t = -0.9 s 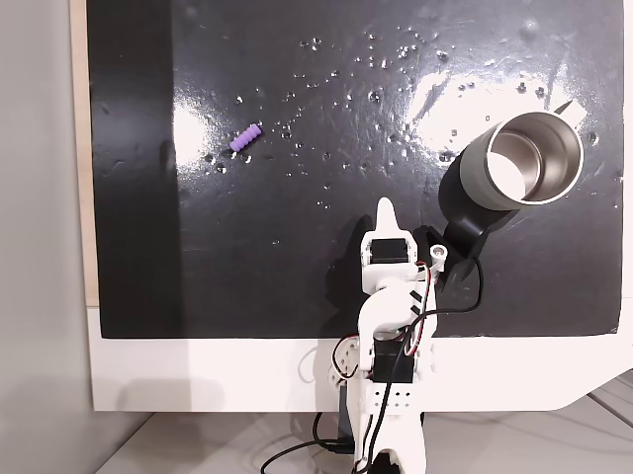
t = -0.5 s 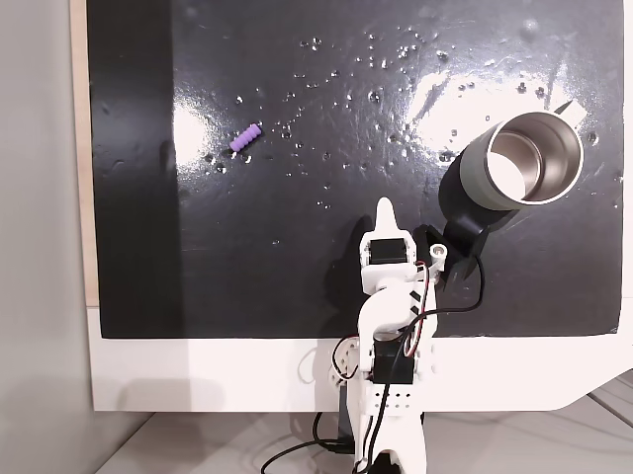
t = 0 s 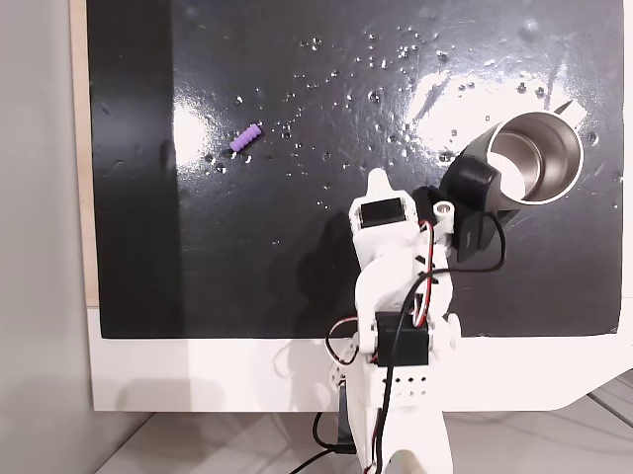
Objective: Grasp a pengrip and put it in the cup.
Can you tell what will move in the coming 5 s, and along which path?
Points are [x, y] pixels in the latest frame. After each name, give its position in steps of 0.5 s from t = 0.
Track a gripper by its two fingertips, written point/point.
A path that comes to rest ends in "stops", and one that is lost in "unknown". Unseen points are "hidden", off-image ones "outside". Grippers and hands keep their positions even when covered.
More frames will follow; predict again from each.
purple pen grip: [245, 137] [245, 137] hidden hidden hidden hidden hidden hidden [510, 179] [539, 185] [551, 169]
gripper: [380, 170]/[380, 170] [331, 129]/[329, 123] [297, 125]/[287, 106] [277, 125]/[264, 107] [265, 132]/[251, 116] [247, 140]/[245, 138] [260, 112]/[260, 112] [376, 94]/[376, 94] [484, 164]/[485, 163] [544, 199]/[544, 198] [553, 162]/[553, 161]

